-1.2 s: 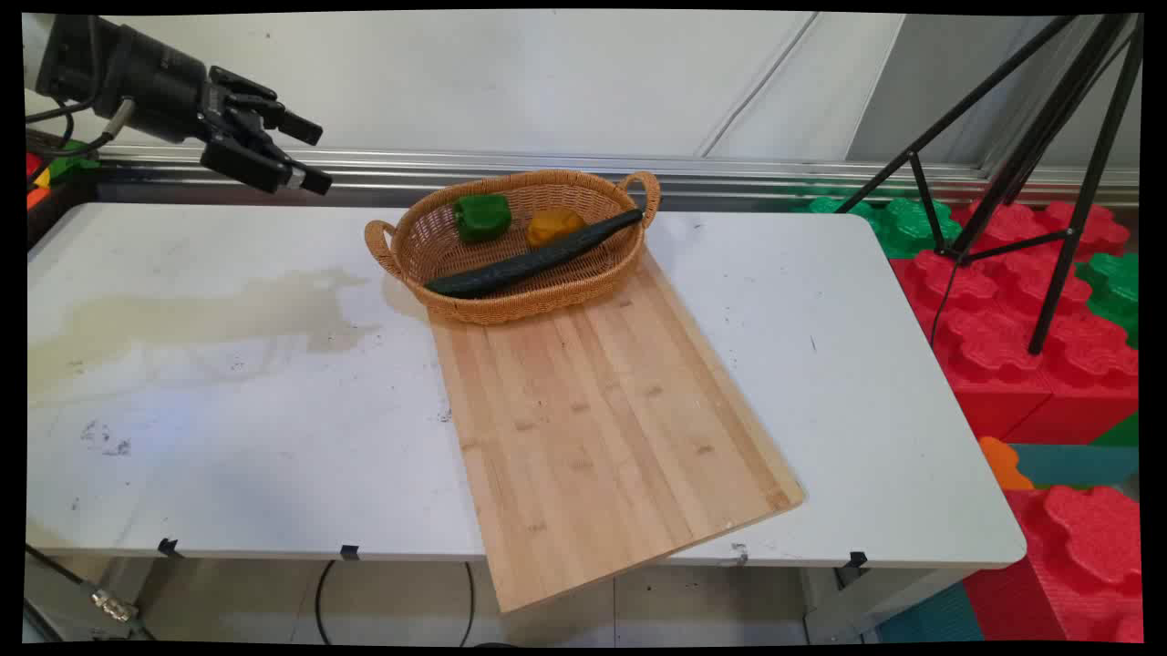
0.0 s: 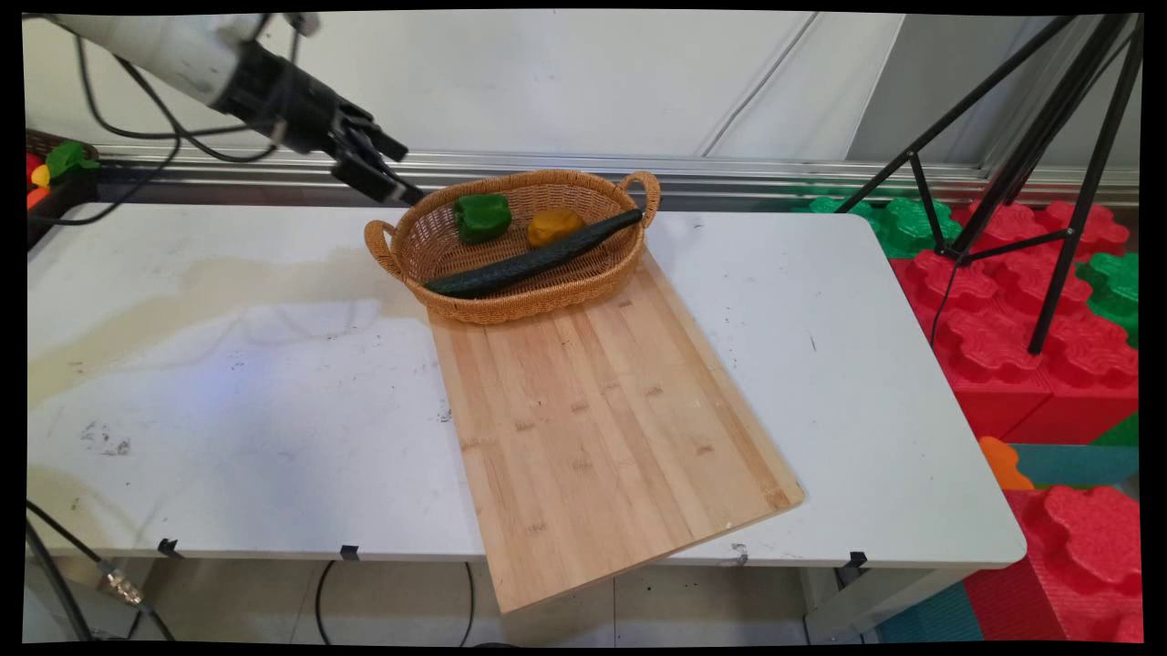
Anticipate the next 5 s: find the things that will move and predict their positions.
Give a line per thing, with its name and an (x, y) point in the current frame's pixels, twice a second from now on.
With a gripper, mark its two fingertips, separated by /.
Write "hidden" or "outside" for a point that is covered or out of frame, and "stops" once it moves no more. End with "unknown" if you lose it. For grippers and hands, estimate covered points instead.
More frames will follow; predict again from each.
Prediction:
dark green cucumber: (532, 261) (532, 261) (532, 261) (532, 260) (532, 258) (530, 252) (527, 239) (519, 211) (506, 191) (486, 179) (484, 187)
black robot gripper: (419, 199)/(405, 155) (464, 232)/(458, 201) (502, 264)/(485, 234) (510, 284)/(495, 258) (513, 286)/(500, 260) (512, 278)/(501, 256) (511, 264)/(501, 241) (499, 234)/(492, 210) (484, 216)/(476, 188) (462, 212)/(451, 177) (462, 217)/(449, 182)

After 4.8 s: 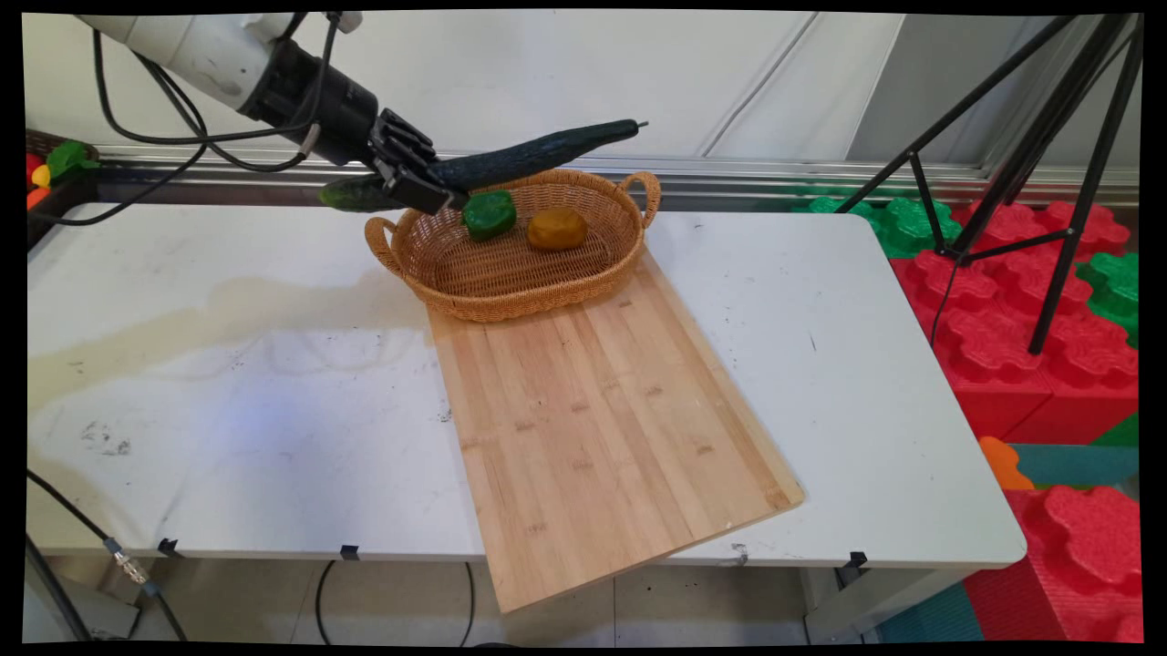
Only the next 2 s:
dark green cucumber: (478, 171) (494, 210) (524, 265) (550, 320) (557, 352)
black robot gripper: (454, 202)/(441, 168) (475, 239)/(462, 203) (507, 294)/(496, 261) (535, 346)/(524, 315) (544, 377)/(533, 348)

